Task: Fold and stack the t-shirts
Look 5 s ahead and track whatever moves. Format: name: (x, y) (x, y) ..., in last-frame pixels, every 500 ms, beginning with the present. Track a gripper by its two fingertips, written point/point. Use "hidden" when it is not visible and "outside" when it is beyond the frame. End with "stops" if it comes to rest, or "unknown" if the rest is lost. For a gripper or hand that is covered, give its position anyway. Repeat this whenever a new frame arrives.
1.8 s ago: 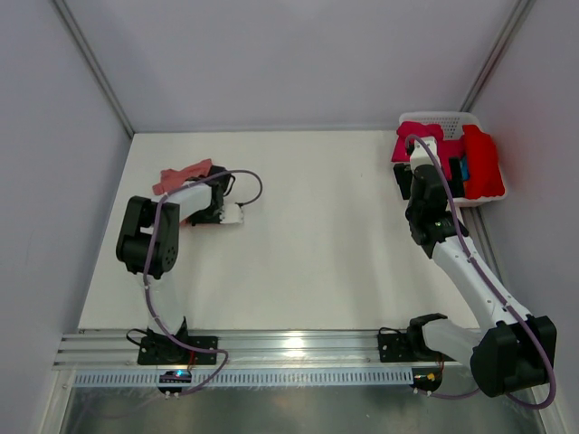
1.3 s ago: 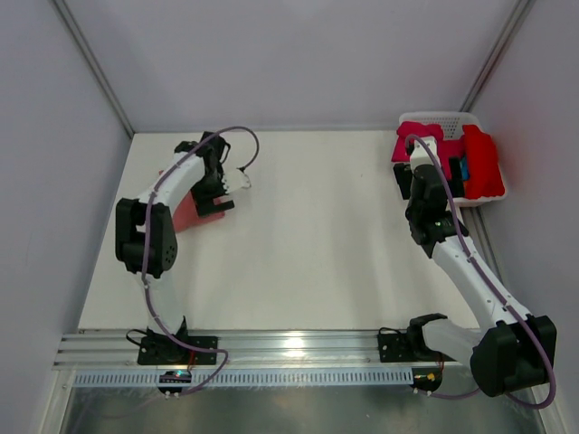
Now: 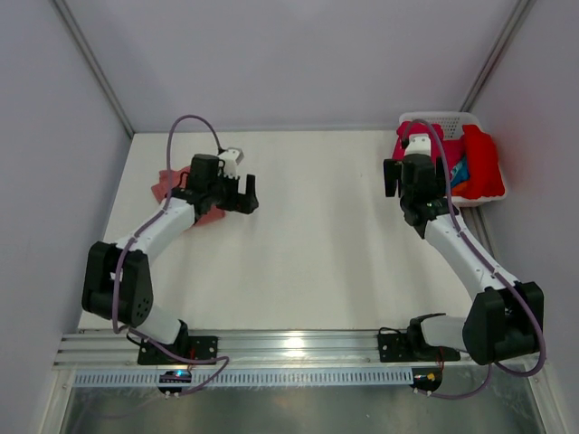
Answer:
salmon pink t-shirt: (188, 195) (188, 195) (188, 195) (188, 195) (188, 195) (187, 194) (182, 193) (176, 192) stops
robot's left gripper: (232, 199)/(258, 204) (247, 214)/(269, 219) (230, 196)/(256, 202) (235, 202)/(260, 208) (228, 210)/(254, 215) (215, 213)/(242, 219) (191, 213)/(218, 222) (206, 209)/(231, 216) (218, 196)/(243, 202) (208, 191)/(233, 199) (196, 193)/(222, 200)

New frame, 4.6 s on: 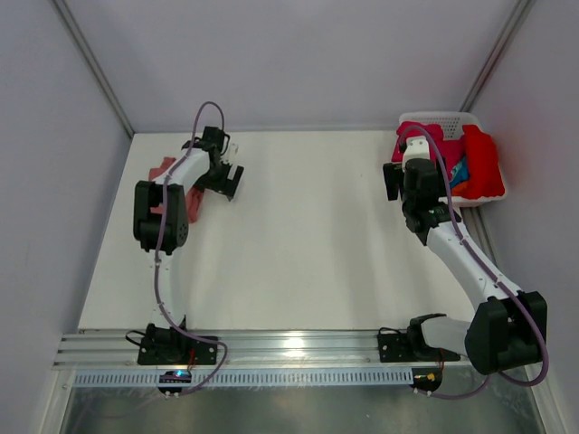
salmon pink t-shirt: (176, 191) (173, 189) (158, 185) (154, 186) (153, 189) (152, 189) (151, 188) (152, 185) (149, 171) (147, 164) (147, 160)
robot's left gripper: (204, 192)/(230, 199) (195, 192)/(221, 199) (177, 179)/(202, 187) (192, 189)/(214, 200) (216, 194)/(238, 204) (190, 220)/(217, 226) (166, 223)/(195, 222) (161, 226)/(189, 222) (152, 204)/(180, 202) (139, 188)/(167, 188) (135, 186)/(163, 188)

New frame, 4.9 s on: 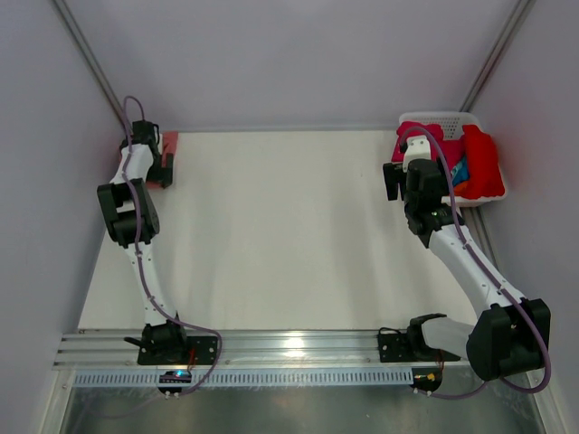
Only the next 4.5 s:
robot's left gripper: (135, 186)/(163, 188) (134, 189)/(162, 190) (165, 175)/(195, 174) (217, 187)/(243, 192) (241, 186)/(266, 199) (230, 185)/(257, 197) (207, 183)/(237, 188) (196, 182)/(223, 183) (195, 207)/(223, 212) (197, 218)/(224, 225)
robot's right gripper: (399, 182)/(433, 177) (399, 182)/(433, 177) (394, 184)/(428, 179) (391, 170)/(425, 169) (375, 182)/(406, 180) (351, 192)/(376, 182) (358, 189)/(385, 181) (360, 191)/(386, 182) (364, 210)/(391, 198) (373, 216)/(400, 205)

